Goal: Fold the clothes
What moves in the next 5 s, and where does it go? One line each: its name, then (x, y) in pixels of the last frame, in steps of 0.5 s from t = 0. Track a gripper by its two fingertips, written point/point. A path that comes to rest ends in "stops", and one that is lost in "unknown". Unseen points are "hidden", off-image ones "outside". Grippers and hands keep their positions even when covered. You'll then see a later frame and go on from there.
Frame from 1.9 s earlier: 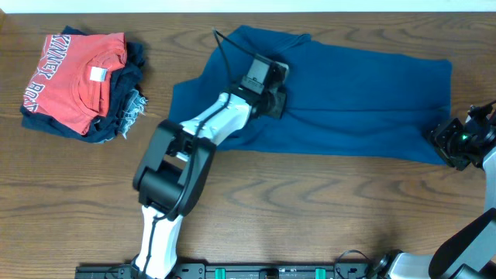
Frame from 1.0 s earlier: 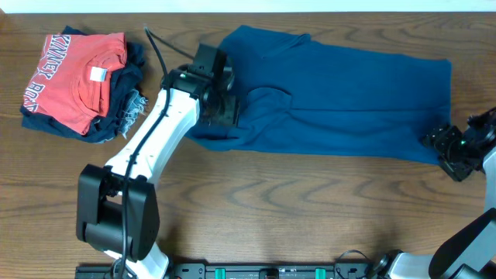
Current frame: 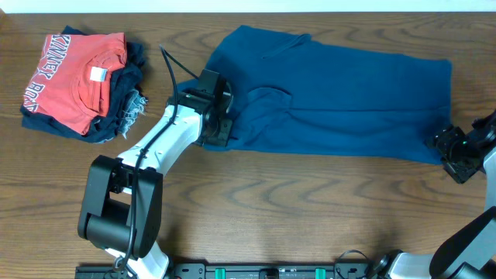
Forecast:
blue t-shirt: (315, 98) (315, 98) (315, 98) (316, 98) (316, 98) (316, 98) (316, 98) (316, 98) (317, 99) (320, 103) (327, 108)
robot's left gripper: (215, 136)/(220, 138) (225, 135)/(242, 144) (225, 133)/(226, 133) (207, 104)/(212, 106) (198, 106)/(209, 111) (187, 122)/(205, 130) (192, 124)/(215, 132) (195, 134)/(205, 137) (187, 131)/(196, 133) (189, 127)/(190, 127) (185, 134)/(207, 137)
robot's right gripper: (425, 142)/(444, 166) (425, 142)/(444, 166) (425, 142)/(444, 166) (425, 142)/(444, 166) (425, 142)/(444, 166) (425, 142)/(444, 166) (437, 147)/(456, 170) (442, 160)/(456, 181) (444, 160)/(452, 173) (462, 182)/(462, 182) (472, 158)/(485, 181)

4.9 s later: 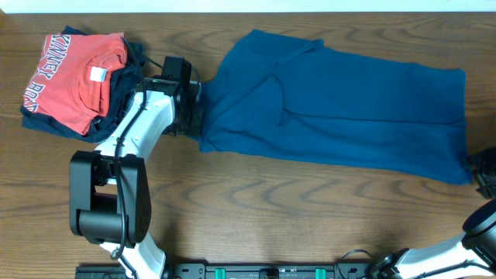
blue t-shirt: (327, 108) (327, 108) (323, 109) (319, 112) (314, 126) (310, 138) stops
robot's left gripper: (180, 127)/(199, 130) (199, 144)/(211, 145) (194, 147)/(194, 147) (192, 152)/(193, 152) (183, 176)/(184, 176) (178, 196)/(180, 196) (168, 181)/(184, 177) (196, 87)/(212, 89) (233, 90)/(250, 93) (241, 94)/(258, 97) (250, 92)/(251, 92)
robot's right gripper: (467, 167)/(479, 188) (471, 153)/(482, 176) (453, 165)/(464, 187) (447, 184)/(448, 188) (455, 189)/(455, 189) (459, 184)/(469, 211) (465, 145)/(473, 165) (419, 104)/(437, 119) (418, 112)/(438, 128) (417, 116)/(436, 132) (418, 116)/(437, 132)

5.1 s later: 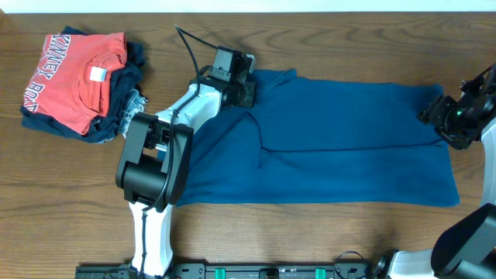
blue t-shirt: (308, 140) (308, 140) (308, 140) (308, 141) (308, 142) (308, 145) (308, 152) (307, 160) (306, 164) stops
robot's left gripper: (251, 91)/(251, 92) (251, 72)/(252, 72) (242, 74)/(242, 74) (238, 81)/(239, 81) (237, 86)/(237, 86) (226, 100)/(227, 100) (208, 128)/(209, 128) (196, 159)/(197, 160) (194, 169)/(195, 169) (189, 171)/(200, 172) (195, 160)/(208, 161)
robot's right gripper: (418, 116)/(437, 132) (440, 88)/(464, 105) (430, 85)/(452, 98) (423, 89)/(444, 100) (427, 93)/(429, 94) (440, 91)/(440, 91) (441, 118)/(441, 118) (448, 133)/(448, 133) (448, 145)/(448, 145) (444, 141)/(460, 157) (438, 153)/(443, 158)

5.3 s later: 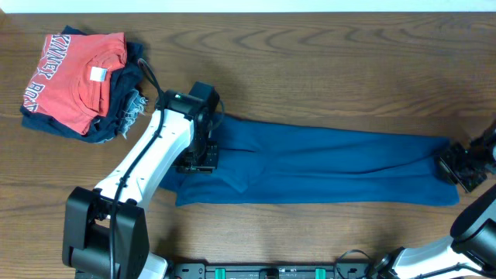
robot's left gripper: (194, 172)/(206, 173) (201, 155)/(215, 156) (199, 169)/(213, 170) (200, 167)/(214, 168) (200, 167)/(214, 168) (200, 166)/(214, 167) (197, 167)/(214, 169) (192, 159)/(214, 160) (203, 170)/(204, 170) (194, 140)/(207, 141) (191, 141)/(207, 141)
robot's right gripper: (438, 178)/(438, 178) (446, 147)/(454, 160) (439, 143)/(449, 156) (440, 159)/(440, 159) (452, 171)/(464, 189) (442, 150)/(442, 150) (441, 174)/(442, 176) (429, 153)/(433, 161) (429, 152)/(433, 160) (429, 150)/(434, 160) (437, 149)/(450, 166)

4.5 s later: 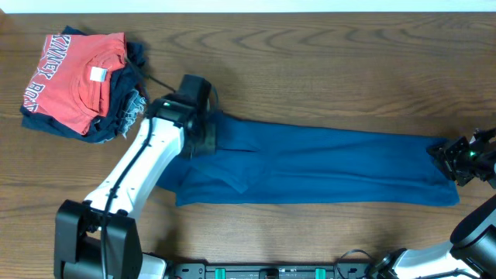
blue t-shirt: (306, 164) (305, 164) (305, 164) (305, 164) (279, 154) (279, 157) (287, 155) (293, 154) (286, 153) (276, 153) (273, 153)
robot's left gripper: (194, 140)/(207, 141) (191, 141)/(207, 141) (194, 151)/(210, 151) (201, 154)/(202, 154) (175, 139)/(176, 139) (171, 145)/(175, 144) (159, 121)/(170, 120) stops
robot's right gripper: (429, 150)/(434, 160) (437, 149)/(450, 166) (445, 155)/(463, 174) (442, 151)/(459, 173) (430, 153)/(446, 168) (409, 160)/(422, 170) (416, 166)/(416, 166) (443, 154)/(443, 154) (404, 140)/(404, 140) (380, 148)/(380, 148) (354, 158)/(365, 162)

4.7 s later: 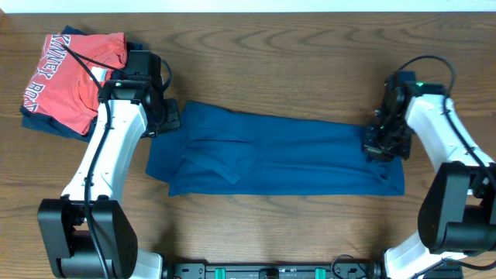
robot's right gripper: (369, 160)/(370, 160) (359, 152)/(370, 155) (396, 151)/(401, 155) (377, 187)/(377, 187) (390, 156)/(408, 169) (372, 150)/(391, 159) (374, 136)/(398, 139) (356, 159)/(377, 157) (350, 156)/(371, 155) (351, 158)/(362, 161) (357, 150)/(357, 150)

